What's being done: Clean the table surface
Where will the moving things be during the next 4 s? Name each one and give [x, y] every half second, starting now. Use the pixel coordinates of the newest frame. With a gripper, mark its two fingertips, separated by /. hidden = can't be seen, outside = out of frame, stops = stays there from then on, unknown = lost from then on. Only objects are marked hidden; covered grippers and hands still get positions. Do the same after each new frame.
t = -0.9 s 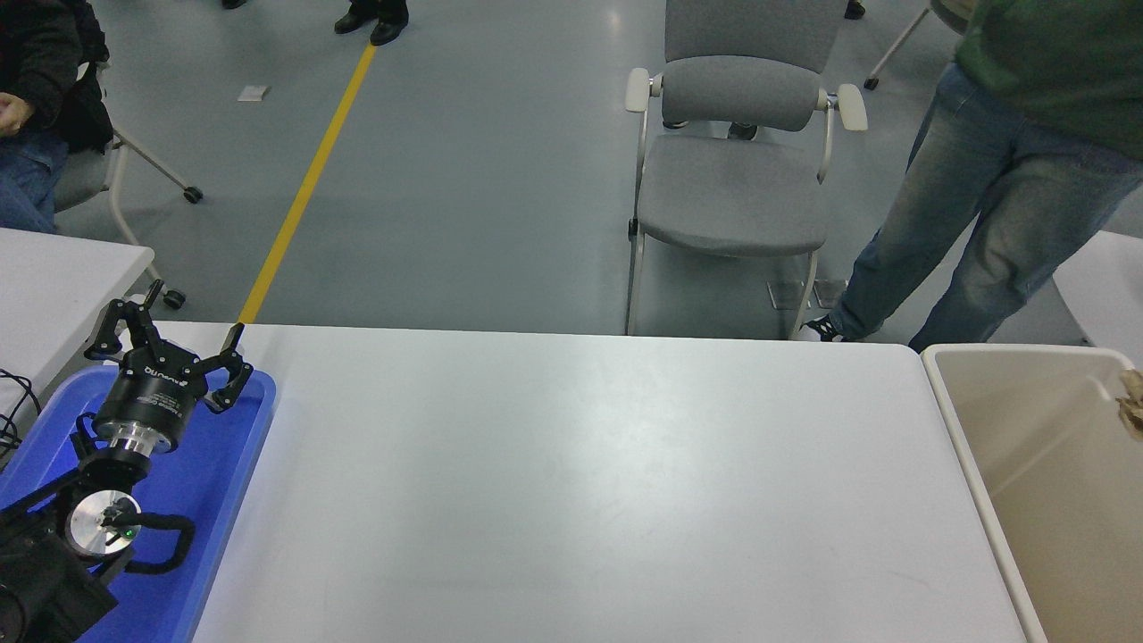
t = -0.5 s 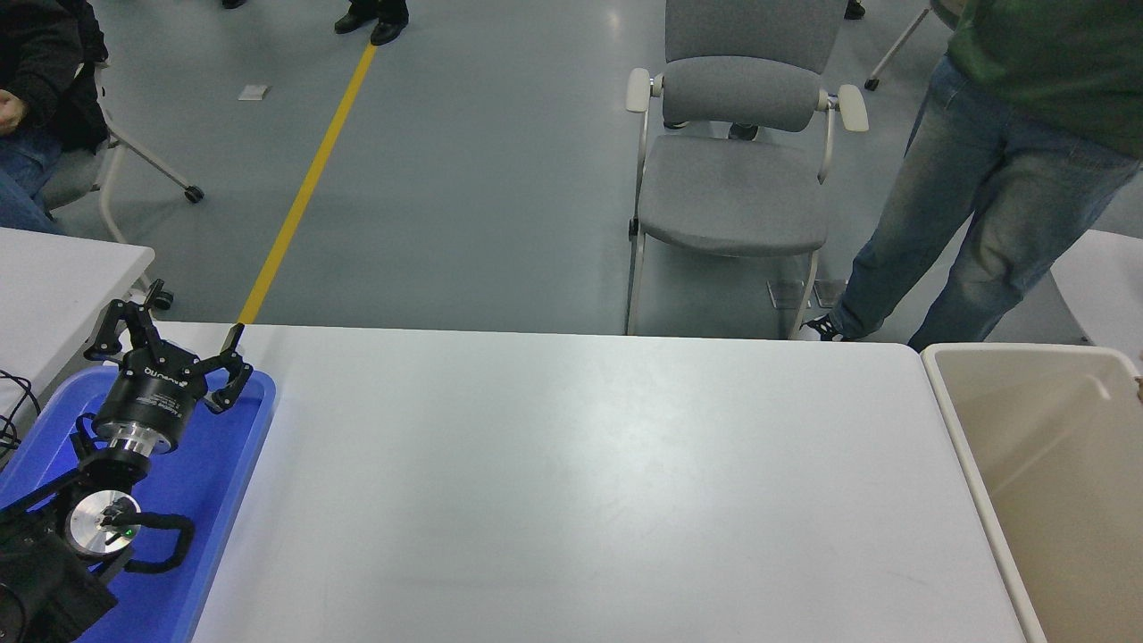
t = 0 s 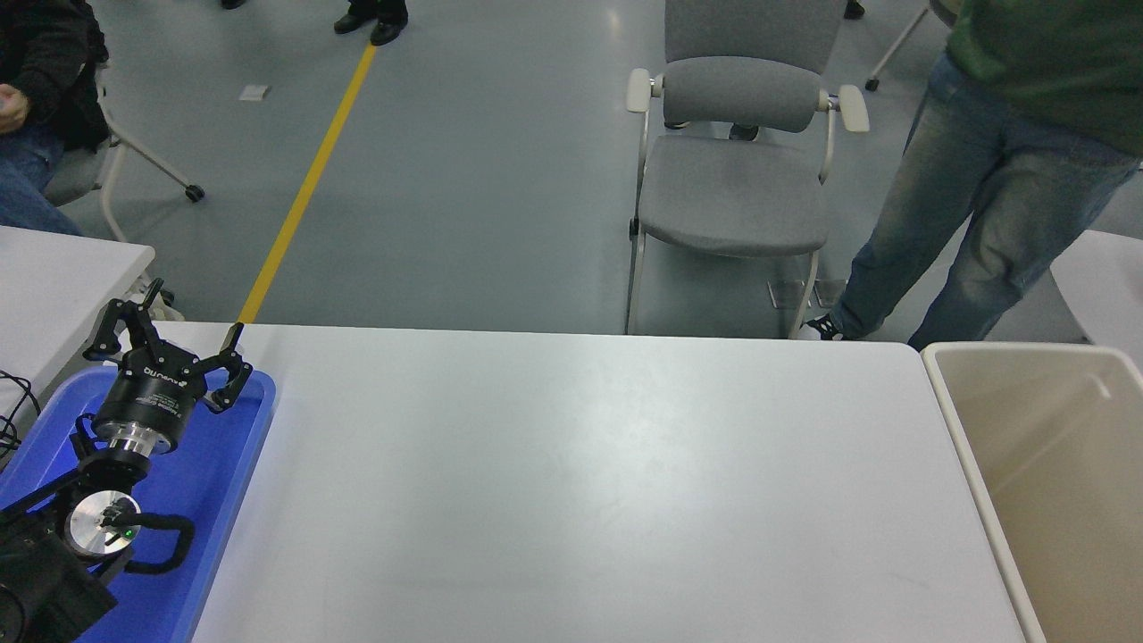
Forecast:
crumpled brown paper: hidden [1141, 343] [1137, 398] [1108, 459] [1068, 486] [1025, 511] hidden hidden hidden
right gripper: outside outside outside [1090, 432]/[1109, 470] [1050, 454]/[1066, 495] [1043, 447]/[1056, 497] [1023, 374]/[1020, 430] [926, 294]/[894, 369] [841, 273]/[800, 341]

